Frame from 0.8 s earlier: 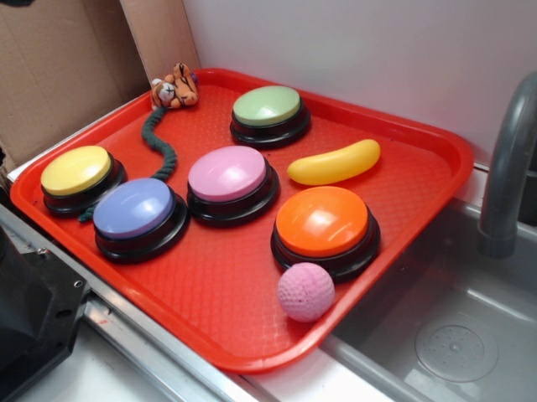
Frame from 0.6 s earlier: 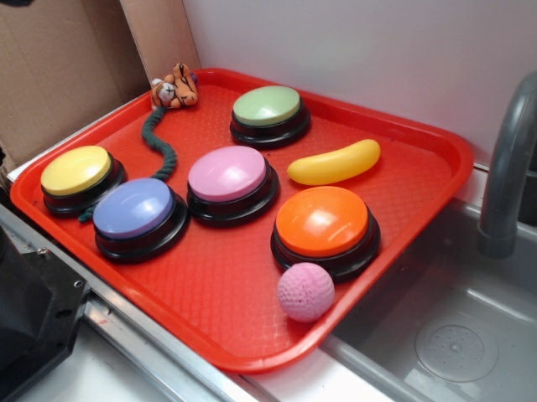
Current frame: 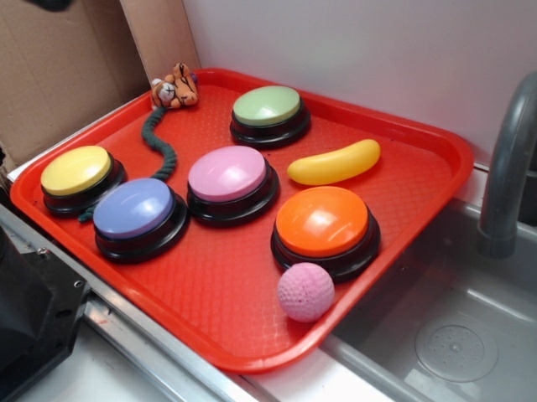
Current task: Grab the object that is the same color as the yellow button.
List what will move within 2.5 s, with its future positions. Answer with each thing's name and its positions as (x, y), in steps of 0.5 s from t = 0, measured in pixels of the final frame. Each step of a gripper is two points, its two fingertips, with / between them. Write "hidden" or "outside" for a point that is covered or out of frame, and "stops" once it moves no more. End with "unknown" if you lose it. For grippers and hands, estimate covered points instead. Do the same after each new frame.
robot's right gripper: outside/(71, 9) (165, 23)/(210, 48) (268, 67)/(313, 91) (308, 112)/(352, 137) (325, 155)/(369, 184) (338, 164)/(373, 186)

